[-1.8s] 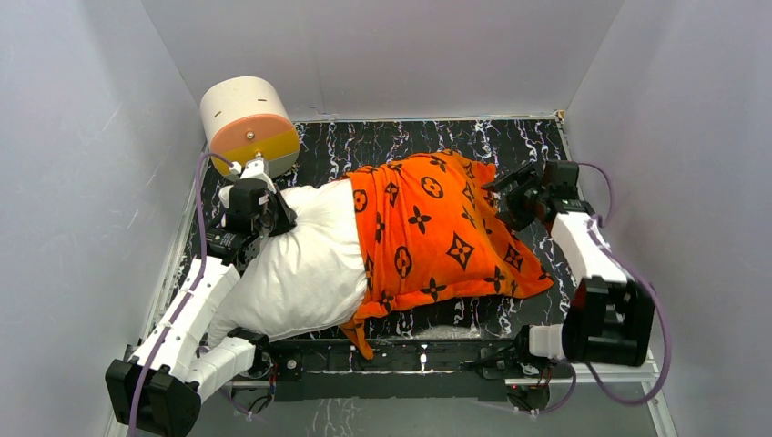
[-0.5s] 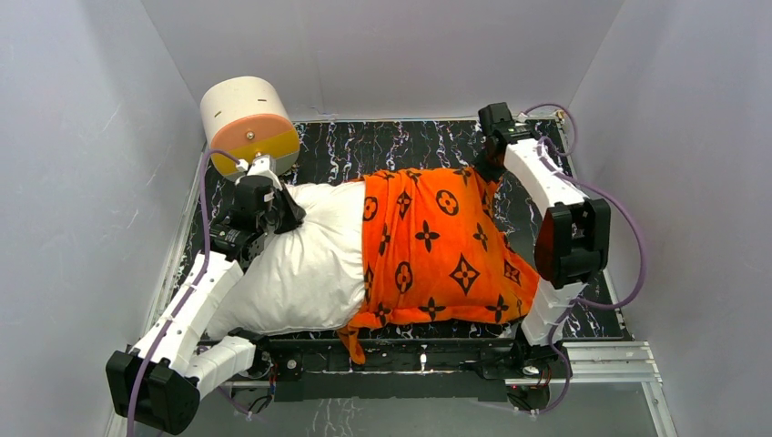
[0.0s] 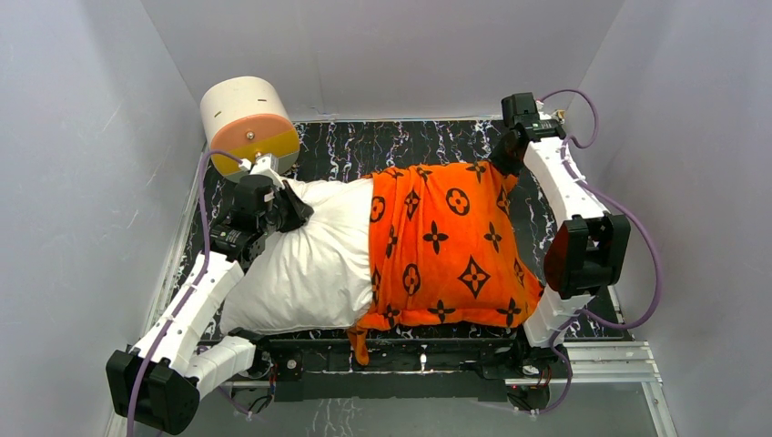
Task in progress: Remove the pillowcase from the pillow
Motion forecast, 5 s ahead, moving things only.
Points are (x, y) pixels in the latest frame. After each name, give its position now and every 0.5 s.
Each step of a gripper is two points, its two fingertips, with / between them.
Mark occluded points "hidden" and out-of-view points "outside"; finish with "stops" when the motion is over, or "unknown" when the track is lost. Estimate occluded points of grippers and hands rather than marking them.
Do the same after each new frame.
white pillow: (358, 254) (355, 258) (355, 258) (351, 257) (345, 255) (343, 253) (342, 250) (339, 249) stops
orange patterned pillowcase: (443, 251) (436, 258) (435, 258) (433, 253) (429, 244) (425, 242) (425, 245) (430, 245) (429, 238) stops
robot's left gripper: (306, 211)/(308, 210) (297, 215)/(299, 214) (297, 215)/(299, 215) (295, 216)/(297, 215) (279, 216)/(280, 215) (275, 215)/(276, 214) (276, 215)/(279, 213) (258, 214)/(285, 198) (294, 262)/(318, 254) (308, 274)/(329, 268) (311, 266)/(336, 264)
robot's right gripper: (499, 170)/(499, 170) (514, 192)/(519, 196) (491, 176)/(511, 199) (486, 190)/(486, 190) (538, 152)/(538, 152) (494, 151)/(513, 164) (427, 246)/(451, 246) (435, 227)/(452, 230) (401, 262)/(424, 260) (366, 285)/(389, 282) (380, 273)/(380, 273)

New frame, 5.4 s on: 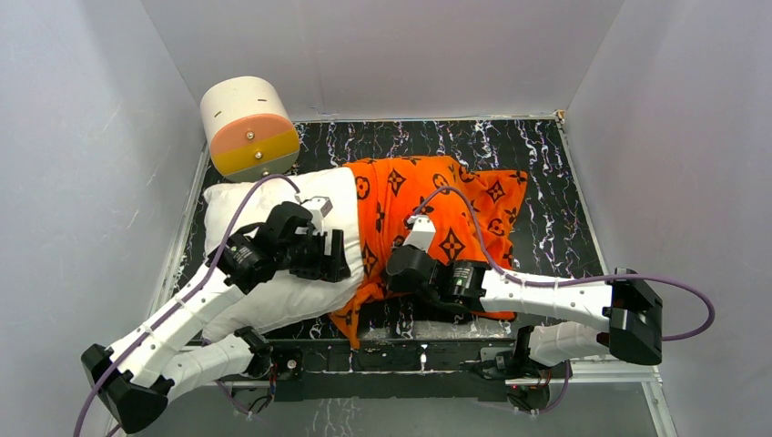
orange patterned pillowcase: (433, 235) (435, 231) (436, 229) (437, 228) (437, 228) (440, 222) (444, 222) (447, 221) (448, 223) (448, 224) (453, 226)
robot's left gripper: (324, 268)/(349, 272) (334, 266)/(335, 266) (332, 263)/(334, 263) (330, 264)/(334, 265) (324, 274)/(357, 281) (340, 264)/(363, 270) (355, 260)/(357, 261) (347, 263)/(349, 263) (340, 269)/(341, 270) (339, 271)/(341, 271) (325, 260)/(326, 260)
robot's right gripper: (384, 271)/(384, 271) (400, 266)/(400, 266) (406, 266)/(431, 265) (373, 281)/(385, 283) (388, 279)/(388, 279) (402, 268)/(402, 268) (430, 261)/(430, 261) (438, 262)/(438, 262) (407, 278)/(434, 280) (396, 272)/(401, 273) (435, 261)/(436, 261)

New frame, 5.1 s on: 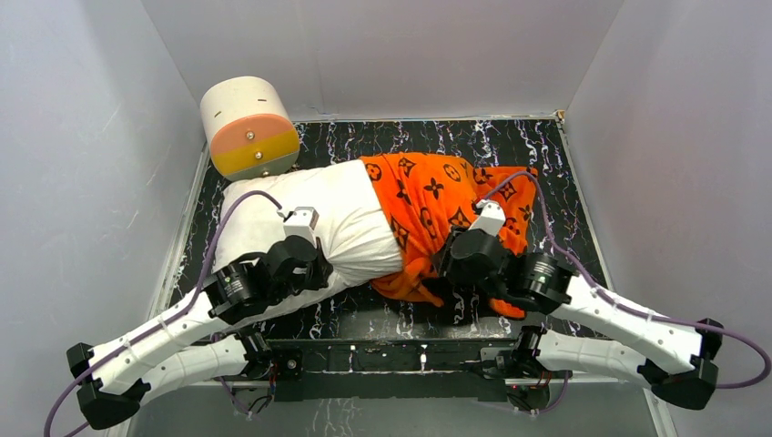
white pillow: (343, 232) (342, 242) (341, 249) (342, 253) (344, 260) (346, 268) (346, 268) (345, 268) (344, 266) stops
orange patterned pillowcase: (454, 227) (459, 237) (462, 243) (457, 248) (453, 260) (458, 269) (459, 267) (457, 267) (459, 261) stops
robot's left gripper: (329, 266)/(331, 266) (325, 270)/(353, 277) (314, 196)/(354, 201) (344, 228)/(345, 228) (339, 234)/(341, 234) (332, 236)/(334, 236) (328, 236)/(330, 236) (328, 236)/(330, 235) (321, 234)/(323, 233) (315, 233)/(317, 232) (322, 219)/(324, 219)
robot's right gripper: (434, 257)/(447, 259) (393, 197)/(431, 197) (406, 247)/(411, 248) (390, 230)/(416, 231) (384, 185)/(410, 182) (436, 180)/(438, 180) (443, 177)/(476, 182) (451, 199)/(478, 205) (510, 178)/(510, 178) (493, 194)/(512, 206) (464, 256)/(477, 271)

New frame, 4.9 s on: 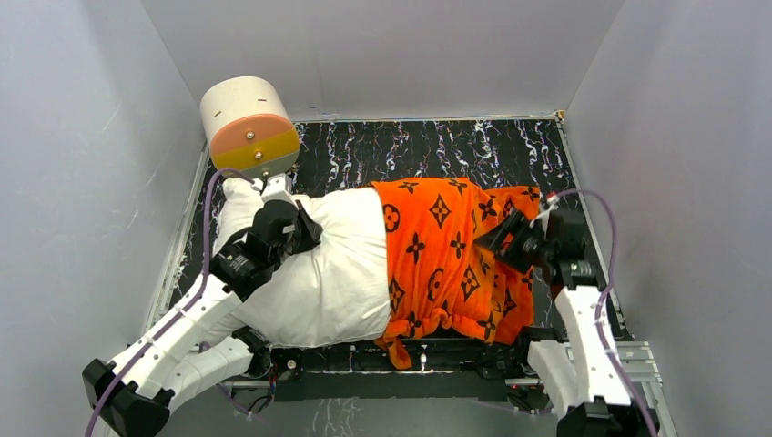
white pillow: (340, 263) (338, 254) (335, 247) (335, 247) (335, 246) (336, 241) (337, 234) stops
orange patterned pillowcase: (455, 258) (455, 248) (455, 240) (455, 241) (455, 240) (455, 236) stops
robot's left gripper: (317, 228)/(319, 227) (321, 203)/(324, 203) (300, 195)/(325, 194) (304, 215)/(338, 219) (316, 272)/(343, 276) (348, 282)/(376, 295) (338, 278)/(340, 278) (337, 277)/(339, 278) (336, 277)/(337, 278) (329, 278)/(363, 282) (347, 295)/(368, 280)
robot's right gripper: (476, 239)/(494, 253) (465, 228)/(466, 229) (477, 209)/(497, 223) (468, 267)/(480, 284) (465, 266)/(465, 266) (470, 260)/(470, 260) (521, 236)/(521, 236) (498, 231)/(519, 245) (472, 267)/(487, 287) (479, 259)/(479, 259) (483, 258)/(483, 258)

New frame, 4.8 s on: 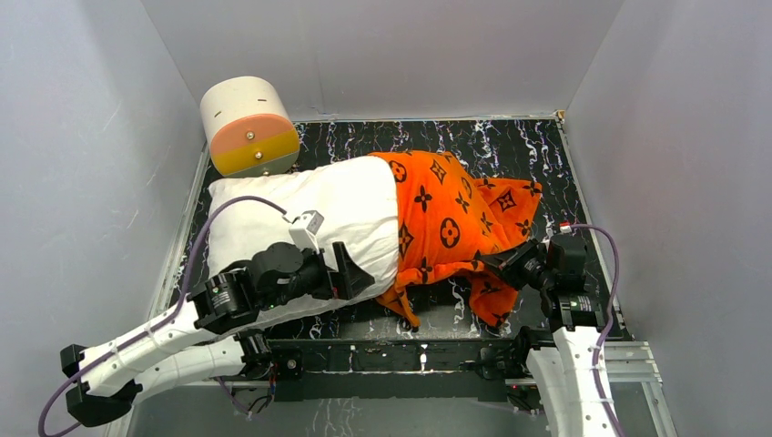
white pillow: (337, 234) (338, 232) (325, 223) (312, 223) (313, 223) (318, 222) (323, 221) (324, 220) (320, 219) (312, 225) (308, 228)
orange patterned pillowcase: (456, 231) (456, 229) (448, 228) (435, 232) (435, 231) (439, 229) (443, 225) (444, 224) (448, 225) (452, 232) (457, 237)
robot's left gripper: (344, 276)/(374, 278) (360, 309)/(380, 287) (355, 283)/(373, 255) (324, 262)/(326, 261) (317, 259)/(319, 258) (326, 259)/(329, 258) (335, 257)/(337, 256) (346, 254)/(348, 253) (338, 255)/(341, 254) (323, 258)/(325, 257) (318, 270)/(320, 269)
robot's right gripper: (483, 258)/(483, 258) (484, 259)/(484, 259) (487, 259)/(487, 259) (513, 243)/(513, 243) (474, 250)/(489, 271) (461, 267)/(470, 290) (462, 252)/(468, 274) (447, 257)/(455, 275) (463, 240)/(463, 240) (516, 223)/(516, 223) (464, 217)/(486, 227)

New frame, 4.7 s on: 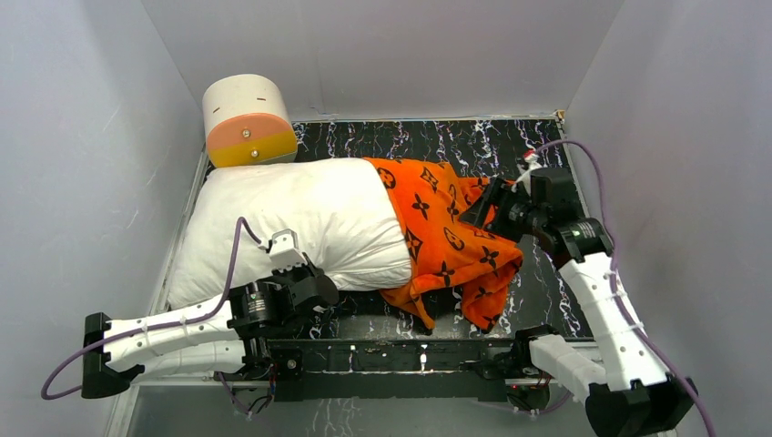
white pillow: (308, 227) (308, 228) (308, 231) (314, 241) (316, 252) (318, 261) (316, 266) (315, 268) (319, 268) (326, 264) (333, 255)
orange patterned pillowcase: (454, 235) (459, 239) (462, 242) (464, 247) (463, 254) (460, 260) (457, 263) (459, 264) (467, 254) (473, 245) (482, 235)
robot's left gripper: (318, 270)/(320, 269) (313, 273)/(315, 272) (309, 273)/(340, 272) (320, 165)/(362, 165) (343, 196)/(355, 196) (349, 201)/(351, 201) (348, 202)/(350, 203) (331, 198)/(361, 207) (351, 200)/(372, 217) (365, 214)/(379, 223) (347, 200)/(349, 201)
robot's right gripper: (459, 217)/(482, 226) (430, 221)/(430, 221) (429, 192)/(453, 193) (411, 221)/(412, 221) (413, 217)/(423, 219) (471, 168)/(498, 187) (439, 185)/(453, 210) (474, 191)/(474, 191) (482, 165)/(482, 165) (480, 158)/(480, 158) (559, 151)/(559, 151)

